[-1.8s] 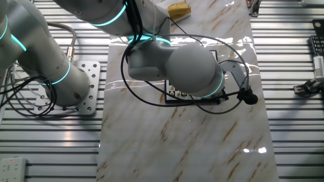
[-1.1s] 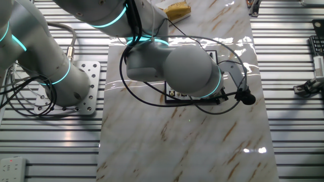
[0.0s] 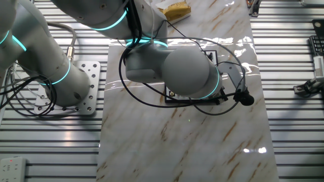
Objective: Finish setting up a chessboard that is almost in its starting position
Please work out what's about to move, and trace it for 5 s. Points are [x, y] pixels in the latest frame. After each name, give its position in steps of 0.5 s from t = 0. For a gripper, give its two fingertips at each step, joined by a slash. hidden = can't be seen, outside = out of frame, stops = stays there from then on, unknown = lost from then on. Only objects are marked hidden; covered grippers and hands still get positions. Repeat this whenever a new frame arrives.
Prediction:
gripper: [218, 88]/[219, 90] [219, 88]/[219, 90] [218, 88]/[219, 90] [219, 88]/[219, 90] [218, 88]/[219, 90] [218, 88]/[219, 90] [218, 88]/[219, 90] [218, 87]/[220, 92] [218, 86]/[220, 91] [219, 84]/[222, 88] [222, 78]/[225, 82]

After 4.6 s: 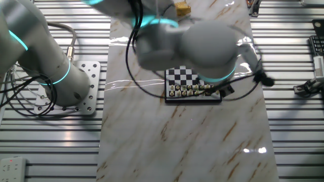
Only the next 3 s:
gripper: [220, 82]/[222, 87] [224, 76]/[226, 80] [227, 73]/[227, 73] stops

